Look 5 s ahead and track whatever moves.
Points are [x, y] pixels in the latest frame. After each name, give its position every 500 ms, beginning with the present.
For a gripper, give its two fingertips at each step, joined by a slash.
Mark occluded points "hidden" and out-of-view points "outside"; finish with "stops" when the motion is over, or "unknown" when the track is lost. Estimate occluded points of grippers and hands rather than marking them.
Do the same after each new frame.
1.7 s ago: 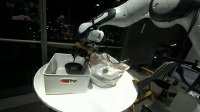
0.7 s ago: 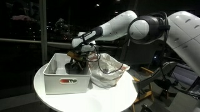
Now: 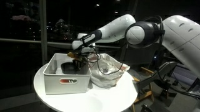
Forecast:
black bowl: [70, 68] [70, 67] [71, 65] [72, 57] [83, 50] [98, 52] [109, 60] [107, 63] [105, 66] [103, 68] hidden
gripper: [80, 71]/[77, 70] [78, 69]/[78, 69] [80, 67]/[80, 67] [80, 58]/[80, 58] [92, 50]/[92, 50] [112, 50]/[112, 50] [121, 58]/[120, 58] [120, 65]/[120, 65] [114, 70]/[114, 70] [110, 66]/[108, 66] [113, 65]/[105, 63]

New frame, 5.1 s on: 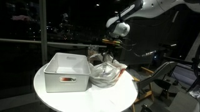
red plush strawberry with green leaves: [67, 80] [67, 80] [67, 80] [67, 80] [67, 80] [67, 80] [70, 71] [75, 53] [88, 51] [104, 55] [110, 59]
gripper: [113, 63]/[104, 61] [102, 57]/[92, 53] [85, 59]/[73, 57] [78, 70]/[66, 69] [72, 78]/[60, 78] [69, 79]/[62, 80] [68, 72]/[66, 72] [73, 52]/[72, 51] [90, 42]/[89, 41] [109, 50]/[108, 49] [111, 61]/[109, 61]

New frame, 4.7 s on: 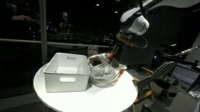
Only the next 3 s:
red plush strawberry with green leaves: [111, 58] [109, 60] [107, 62] [106, 63] [104, 64] stops
gripper: [112, 56]/[111, 55] [108, 64]/[106, 64] [106, 64]/[104, 63] [109, 60]/[102, 59] [112, 57]/[102, 55] [119, 55]/[108, 55] [120, 55]/[109, 54]

